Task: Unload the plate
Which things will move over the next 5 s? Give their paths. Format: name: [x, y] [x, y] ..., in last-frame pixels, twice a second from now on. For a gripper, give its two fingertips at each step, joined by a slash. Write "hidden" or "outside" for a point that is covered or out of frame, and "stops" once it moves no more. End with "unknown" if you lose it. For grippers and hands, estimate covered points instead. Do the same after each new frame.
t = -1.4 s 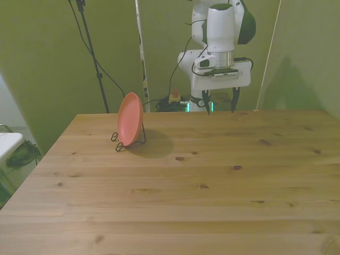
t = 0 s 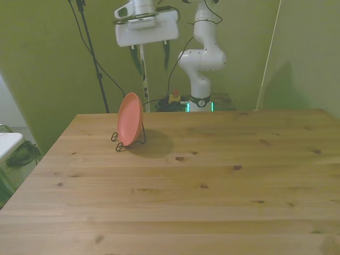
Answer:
orange plate: [130, 119] [130, 119] [130, 119] [130, 119] [130, 119] [130, 119] [130, 119] [124, 114] [119, 110] [108, 122] [101, 142]
gripper: [142, 73]/[164, 70] [112, 79]/[133, 73] [112, 95]/[131, 86] [124, 107]/[142, 95] [135, 106]/[154, 92] [138, 105]/[152, 95] [139, 104]/[145, 101] [138, 102]/[138, 101] [130, 93]/[130, 93] [113, 72]/[113, 72] [127, 141]/[127, 141]

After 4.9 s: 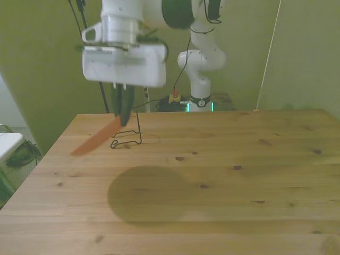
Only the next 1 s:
orange plate: [99, 136] [109, 168] [106, 167]
gripper: [123, 126]/[123, 126] [130, 170]/[130, 170] [128, 174]/[128, 174]

